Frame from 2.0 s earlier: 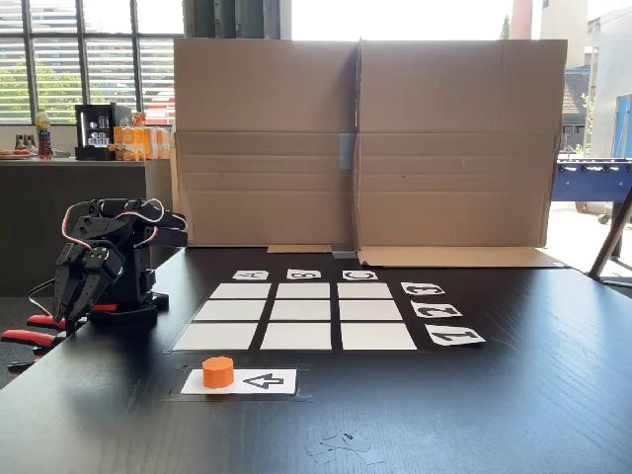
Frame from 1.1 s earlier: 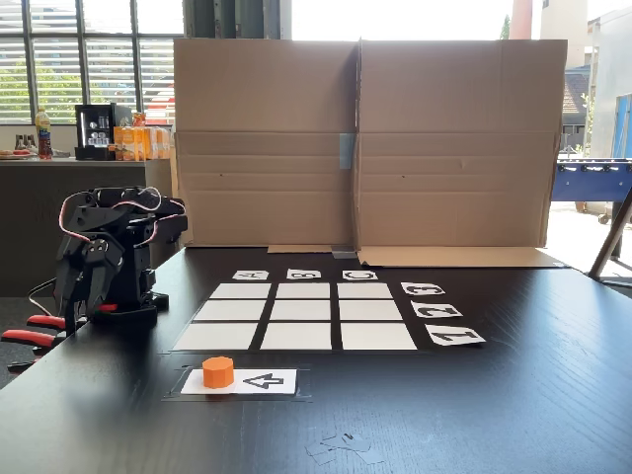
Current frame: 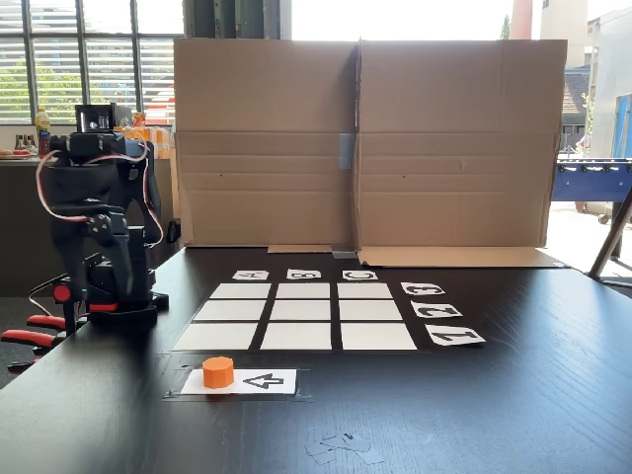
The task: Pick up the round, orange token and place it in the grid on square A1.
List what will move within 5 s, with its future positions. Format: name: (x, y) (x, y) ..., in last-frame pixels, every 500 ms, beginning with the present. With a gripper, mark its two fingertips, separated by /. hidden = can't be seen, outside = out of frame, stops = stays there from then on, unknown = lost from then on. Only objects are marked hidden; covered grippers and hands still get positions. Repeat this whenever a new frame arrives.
orange token: (218, 372) (218, 372) (218, 372) (218, 372) (218, 372) (218, 372) (218, 372) (219, 372) (219, 369) (216, 355) (212, 342)
black robot gripper: (82, 299)/(128, 294) (132, 307)/(185, 301) (151, 326)/(214, 315) (168, 351)/(234, 337) (181, 363)/(246, 347) (190, 373)/(254, 357) (197, 383)/(259, 367) (202, 385)/(253, 376) (203, 383)/(248, 375) (199, 369)/(241, 362) (195, 354)/(234, 348)

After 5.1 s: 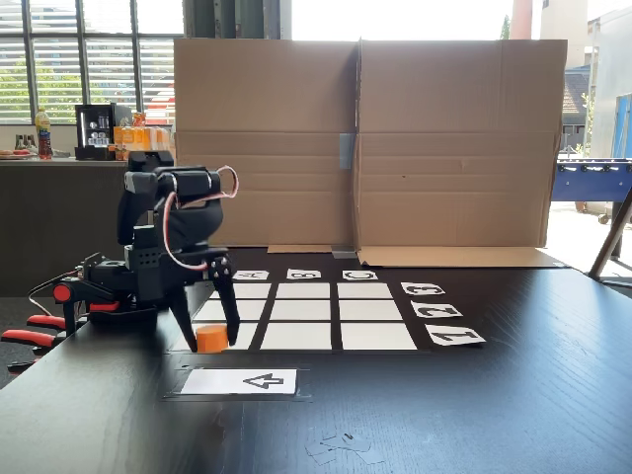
orange token: (211, 339) (185, 294) (189, 297) (200, 311) (208, 321) (210, 325) stops
black robot gripper: (195, 352)/(232, 346) (168, 306)/(204, 300) (174, 309)/(206, 303) (187, 323)/(216, 316) (195, 332)/(226, 323) (197, 337)/(234, 324) (199, 341)/(242, 325) (172, 316)/(223, 301) (146, 290)/(204, 276) (126, 301)/(168, 291) (108, 319)/(128, 314)

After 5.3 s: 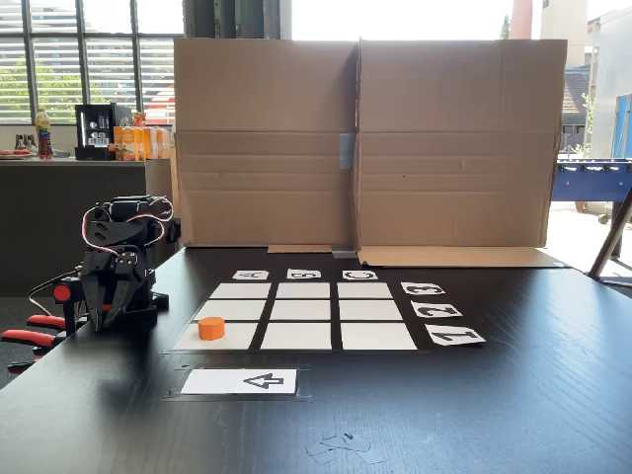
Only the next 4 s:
black robot gripper: (98, 331)/(104, 329) (86, 332)/(92, 331) (85, 328)/(91, 327) (81, 326)/(88, 325) (78, 325)/(86, 324) stops

